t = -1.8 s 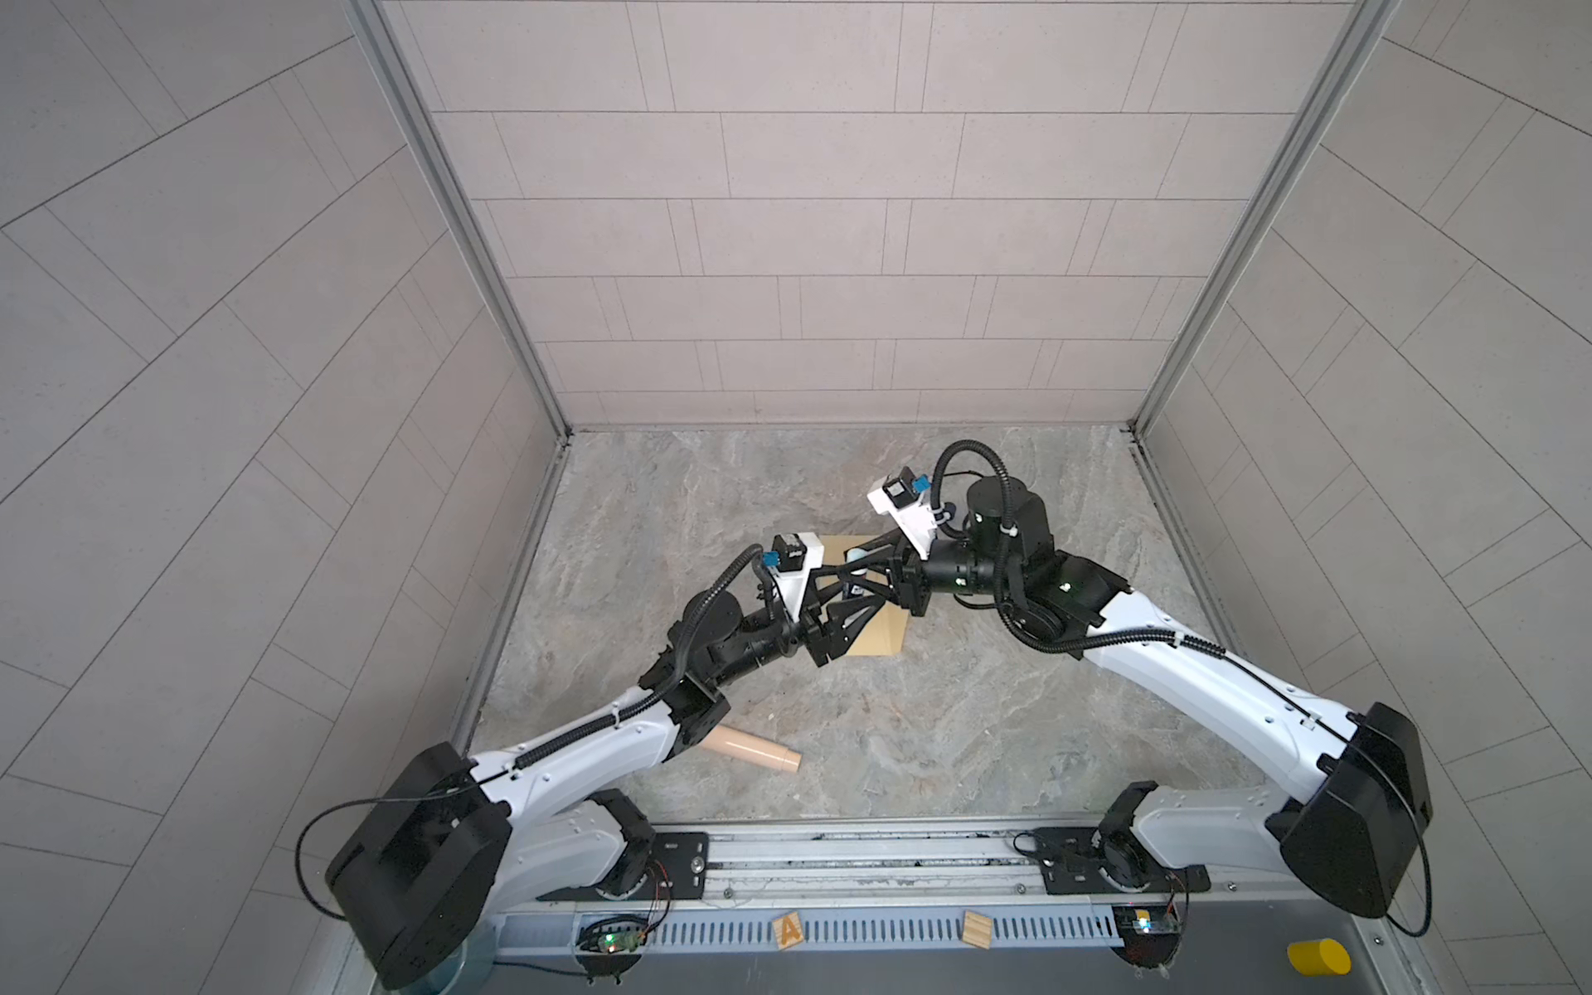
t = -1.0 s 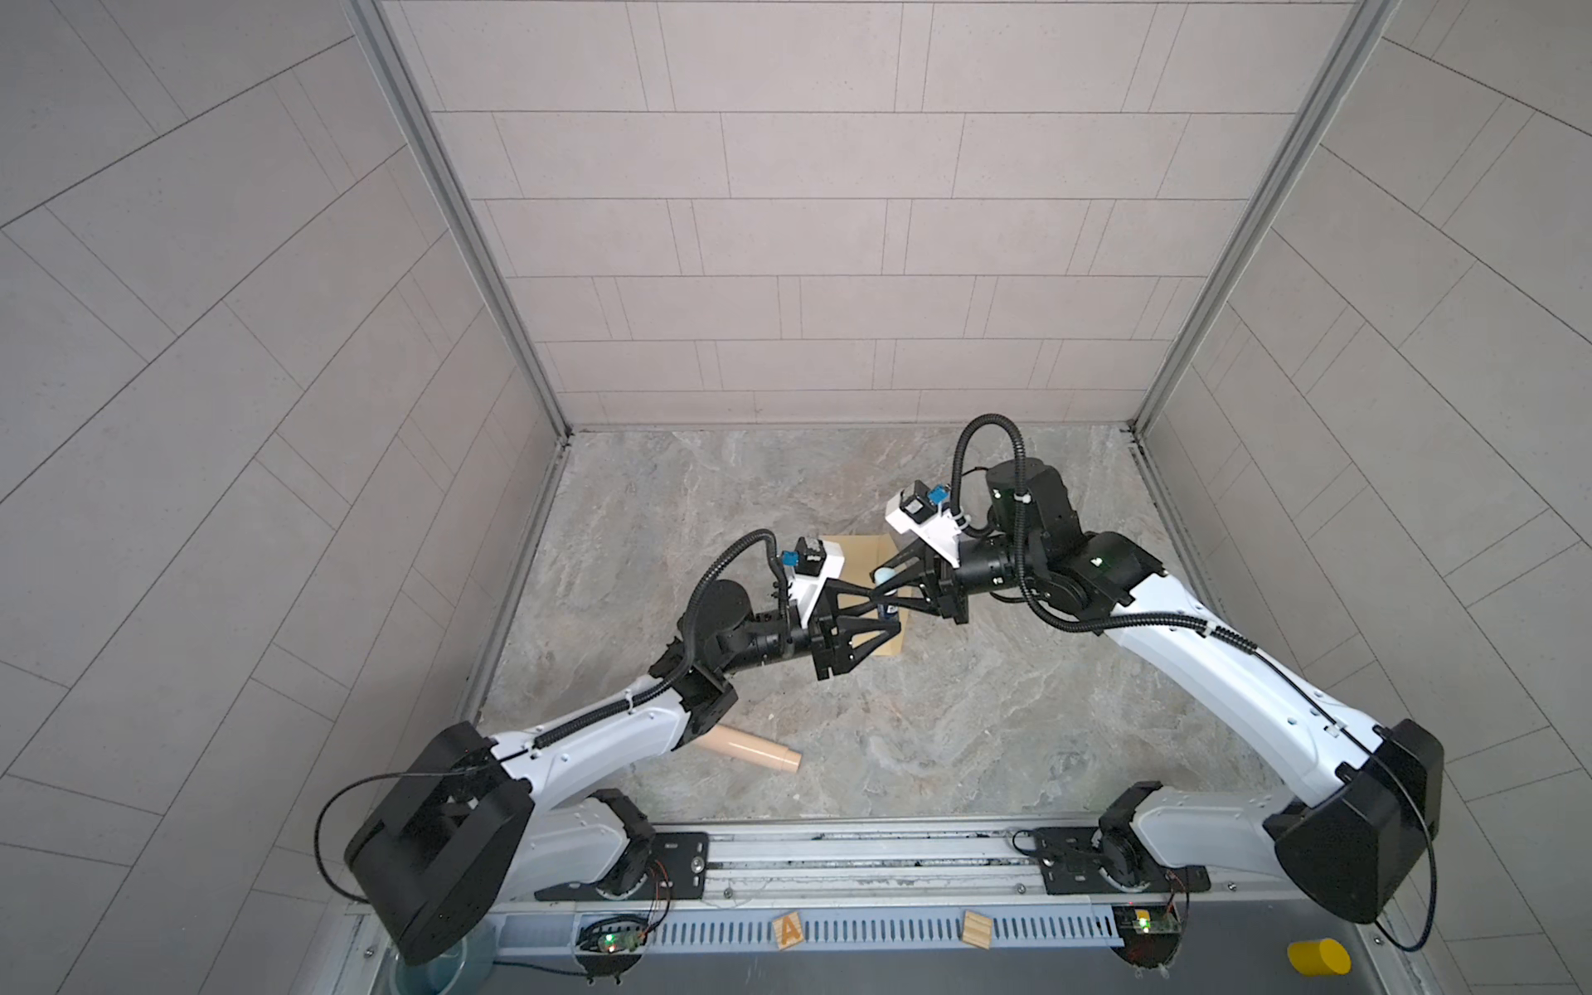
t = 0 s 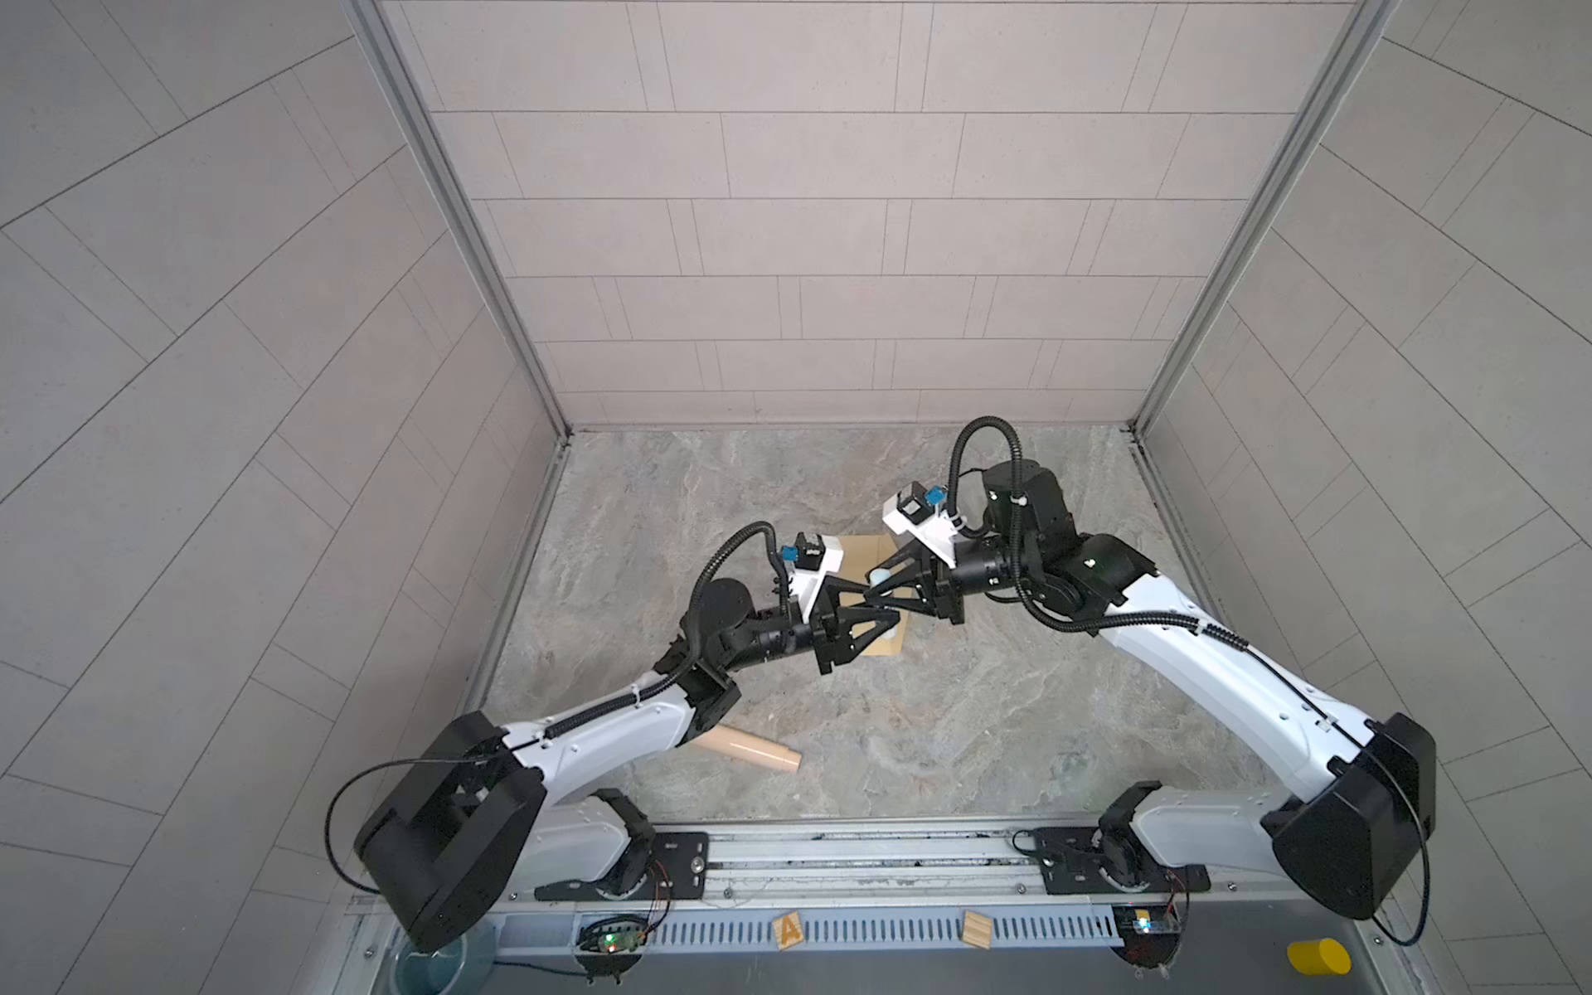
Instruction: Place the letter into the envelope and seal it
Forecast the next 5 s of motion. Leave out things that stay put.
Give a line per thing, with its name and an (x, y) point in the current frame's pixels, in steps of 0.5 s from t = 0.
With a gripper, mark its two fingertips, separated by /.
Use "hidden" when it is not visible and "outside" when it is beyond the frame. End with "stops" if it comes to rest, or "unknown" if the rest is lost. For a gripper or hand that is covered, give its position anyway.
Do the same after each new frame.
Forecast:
glue stick: (883, 599) (883, 599) (865, 582) (833, 552) (825, 546) stops
left gripper: (891, 604)/(900, 619) (891, 603)/(899, 616) (870, 582)/(880, 594) (836, 547)/(851, 560) (828, 539)/(841, 550) (823, 533)/(836, 543) stops
right gripper: (873, 585)/(871, 597) (871, 561)/(869, 595) (889, 545)/(874, 594) (918, 535)/(883, 592) (890, 543)/(851, 605) (868, 546)/(829, 599) (856, 546)/(827, 583) (850, 547)/(829, 576) (849, 547)/(834, 570) stops

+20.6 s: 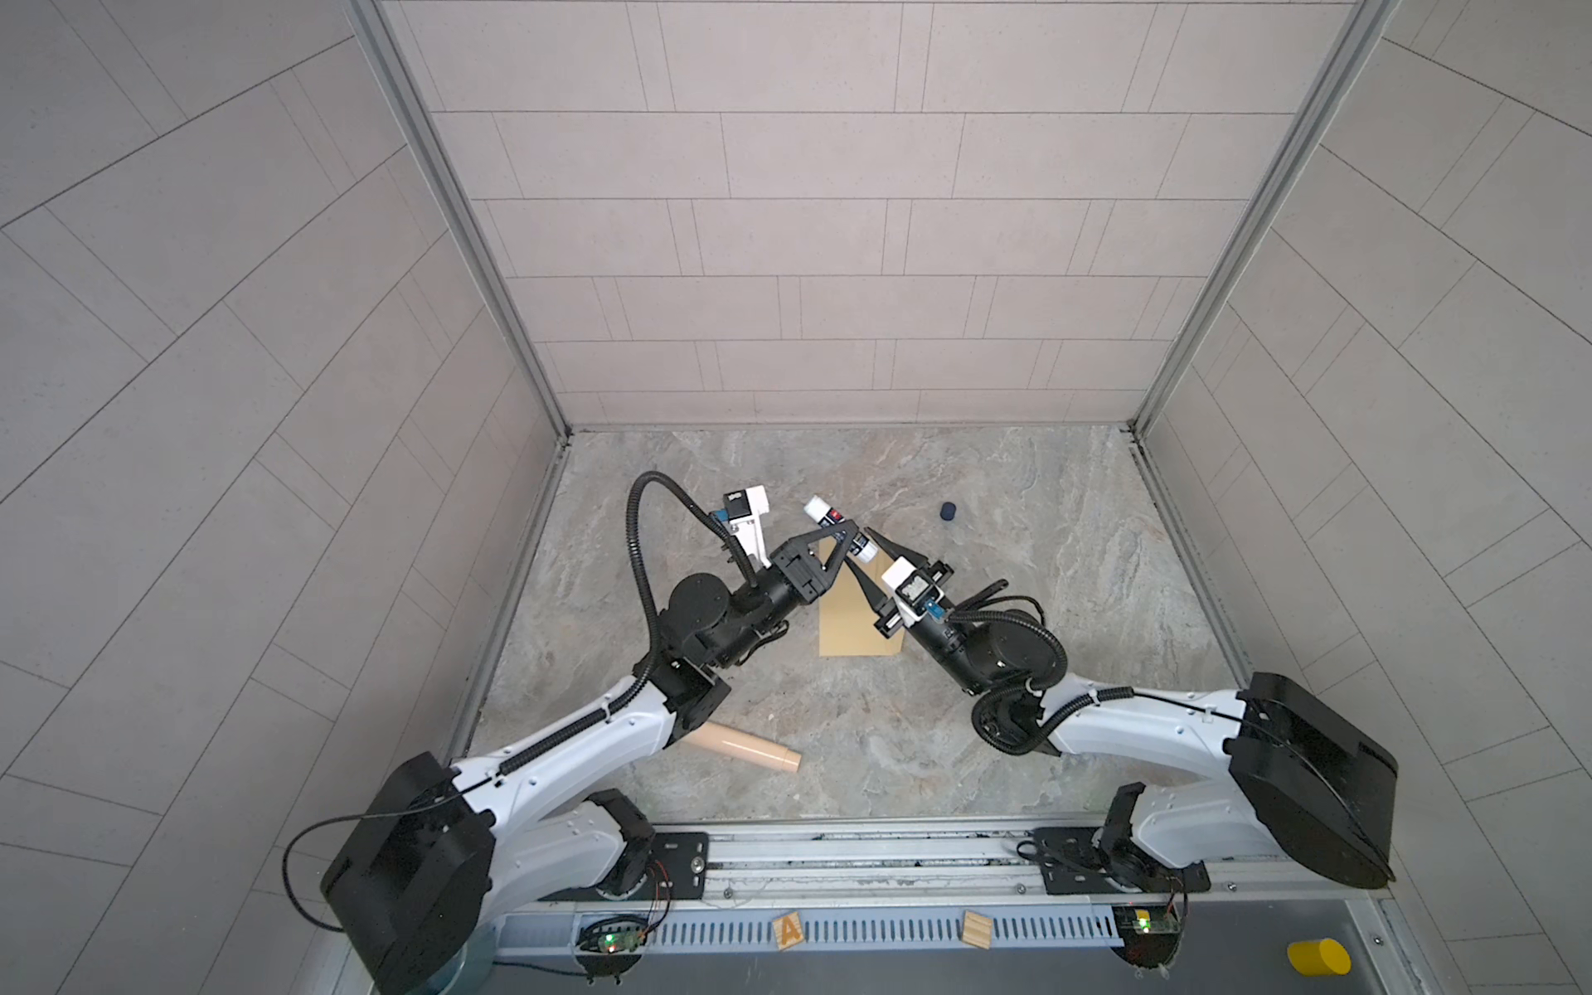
glue stick: (841, 530) (857, 530) (898, 520) (940, 510) (987, 525) (1024, 537) (1019, 535) (1010, 535) (991, 563) (978, 582) (965, 585)
tan envelope: (863, 597) (863, 597) (863, 597) (863, 597) (863, 597) (863, 596) (859, 589) (856, 609) (882, 634) (892, 643) (893, 644)
left gripper: (841, 525)/(853, 535) (847, 525)/(859, 534) (851, 524)/(862, 532) (856, 522)/(866, 530) (881, 580)/(889, 586) (899, 628)/(907, 633) (890, 633)/(900, 640) (865, 652)/(875, 661) (868, 661)/(878, 669) (885, 654)/(895, 661) (868, 655)/(876, 664)
right gripper: (863, 527)/(843, 557) (868, 523)/(856, 552) (907, 514)/(896, 537) (945, 505)/(935, 522) (992, 522)/(981, 536) (1029, 534)/(1017, 547) (1026, 533)/(1015, 547) (1019, 532)/(1005, 547) (999, 556)/(989, 571) (981, 570)/(971, 587) (966, 574)/(956, 591)

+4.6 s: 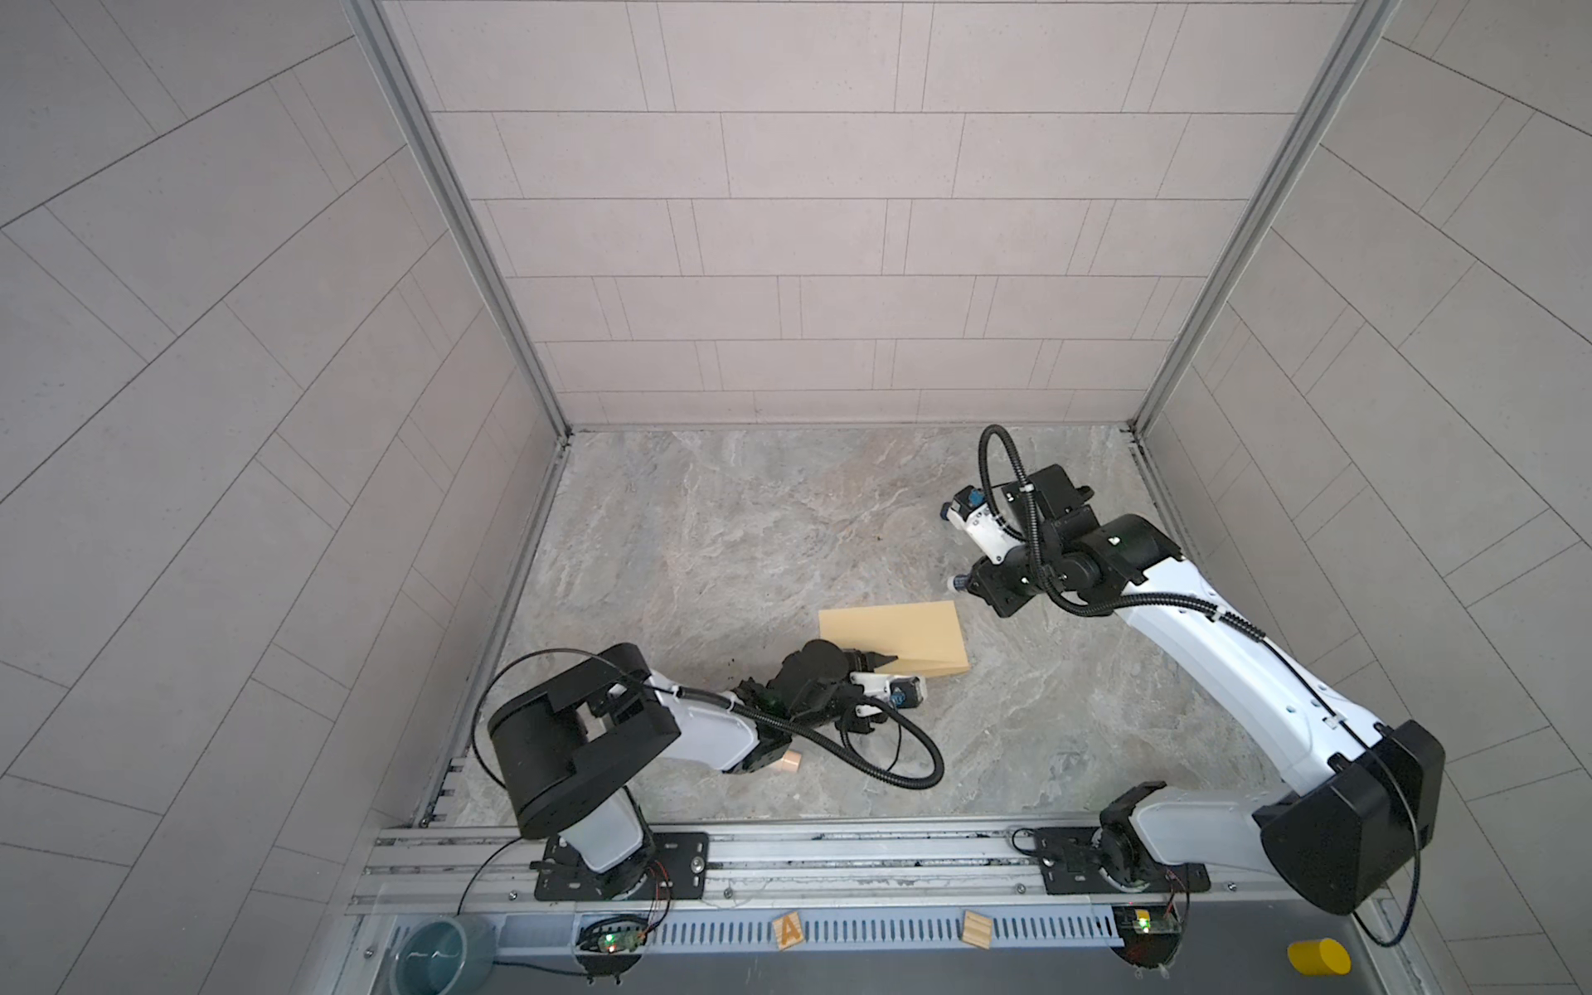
glue stick: (975, 585) (963, 585) (958, 583) (947, 588) (934, 596) (920, 604) (907, 613) (893, 622) stops
left gripper: (888, 652)/(898, 659) (863, 656)/(871, 665) (880, 657)/(887, 665) (876, 652)/(885, 660) (863, 646)/(874, 656) (852, 642)/(863, 652) (845, 642)/(852, 653) stops
right gripper: (978, 572)/(968, 590) (963, 574)/(953, 592) (958, 573)/(948, 590) (944, 581)/(942, 597) (927, 591)/(934, 607) (910, 602)/(925, 616) (897, 613)/(912, 624) (883, 624)/(898, 632) stops

